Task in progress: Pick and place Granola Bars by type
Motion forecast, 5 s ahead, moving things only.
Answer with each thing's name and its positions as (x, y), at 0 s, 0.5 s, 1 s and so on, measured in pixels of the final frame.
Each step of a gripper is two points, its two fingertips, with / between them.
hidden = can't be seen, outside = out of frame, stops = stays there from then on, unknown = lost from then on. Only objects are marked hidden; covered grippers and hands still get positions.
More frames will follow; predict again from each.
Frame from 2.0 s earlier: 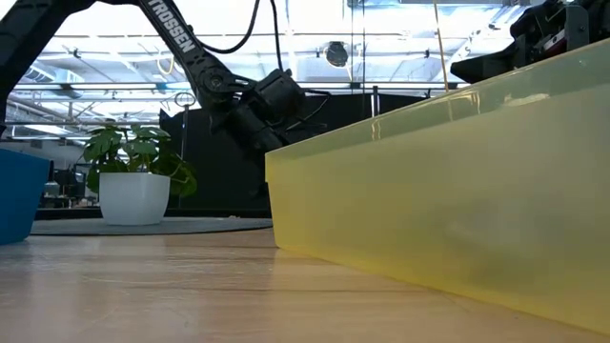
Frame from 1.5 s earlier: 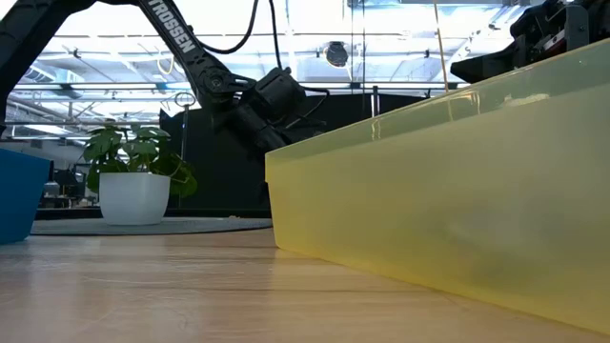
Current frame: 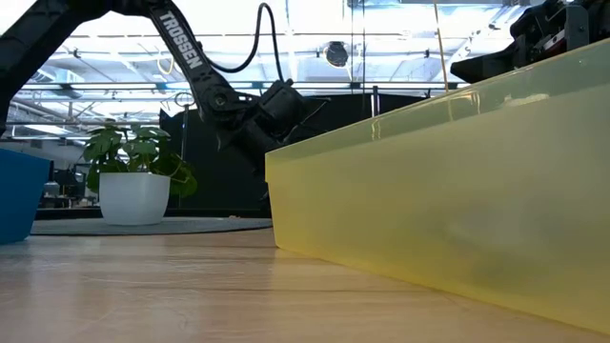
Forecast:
robot's left gripper: (325, 221)/(330, 219) (332, 207)/(332, 207) (324, 150)/(325, 150) (322, 193)/(337, 187) (319, 200)/(333, 195) (318, 219)/(332, 214) (325, 222)/(326, 222) (339, 178)/(339, 178) (274, 88)/(274, 88) outside outside

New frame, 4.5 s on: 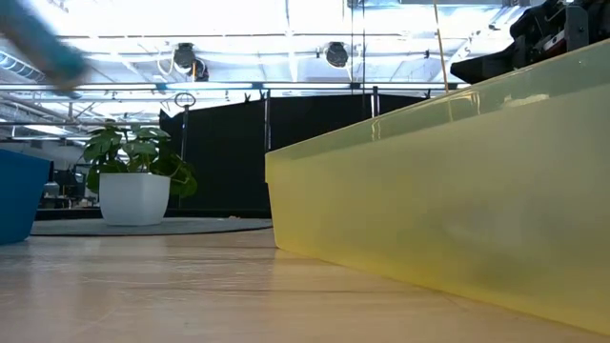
robot's left gripper: outside outside outside (187, 68)/(189, 66) (243, 129)/(249, 125) (285, 166)/(296, 163) (296, 185)/(308, 182) (285, 200)/(297, 198) (284, 206)/(296, 206) (282, 206)/(291, 206) (288, 202)/(288, 202)

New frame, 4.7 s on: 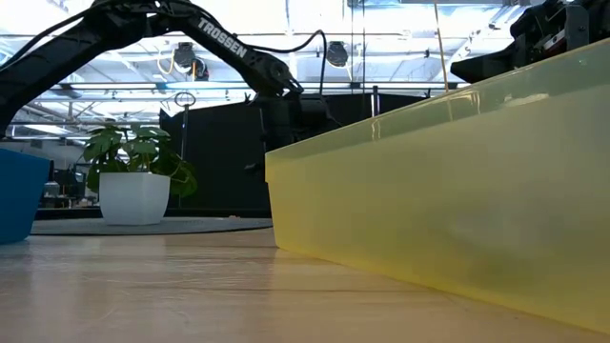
robot's left gripper: (286, 206)/(287, 206) (289, 187)/(289, 187) (223, 30)/(223, 29) outside outside outside outside outside (265, 48)/(269, 43) (294, 157)/(298, 156) (309, 182)/(324, 179)

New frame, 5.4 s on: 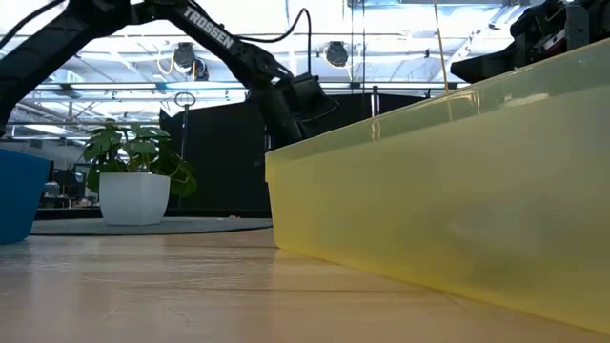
robot's left gripper: (302, 192)/(320, 187) (301, 203)/(319, 197) (303, 203)/(308, 201) (313, 199)/(315, 198) (308, 202)/(317, 199) (302, 204)/(311, 202) (303, 205)/(307, 204) (303, 206)/(304, 206) (309, 165)/(309, 165) (291, 123)/(292, 123) (274, 214)/(289, 215)

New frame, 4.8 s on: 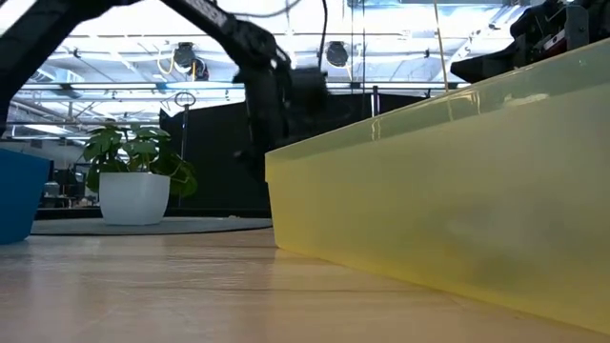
blue and brown granola bar: hidden hidden hidden hidden hidden hidden (223, 100) (32, 12) hidden hidden hidden
robot's left gripper: (272, 201)/(282, 201) (273, 212)/(287, 213) (295, 206)/(312, 200) (316, 202)/(333, 193) (291, 224)/(308, 218) (290, 206)/(292, 206) (255, 89)/(256, 88) outside outside outside outside

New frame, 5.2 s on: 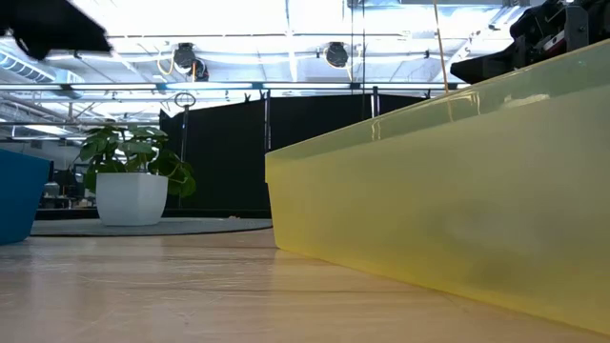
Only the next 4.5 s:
robot's left gripper: (114, 50)/(107, 37) (140, 65)/(124, 51) (139, 72)/(122, 60) (147, 79)/(134, 70) stops
robot's right gripper: (453, 88)/(453, 88) (453, 86)/(453, 86) (451, 77)/(450, 77) (419, 70)/(419, 70) (366, 139)/(366, 139) (366, 190)/(368, 188) (362, 199)/(366, 195) (364, 206)/(369, 204) (367, 205)/(367, 205) (347, 152)/(347, 152)

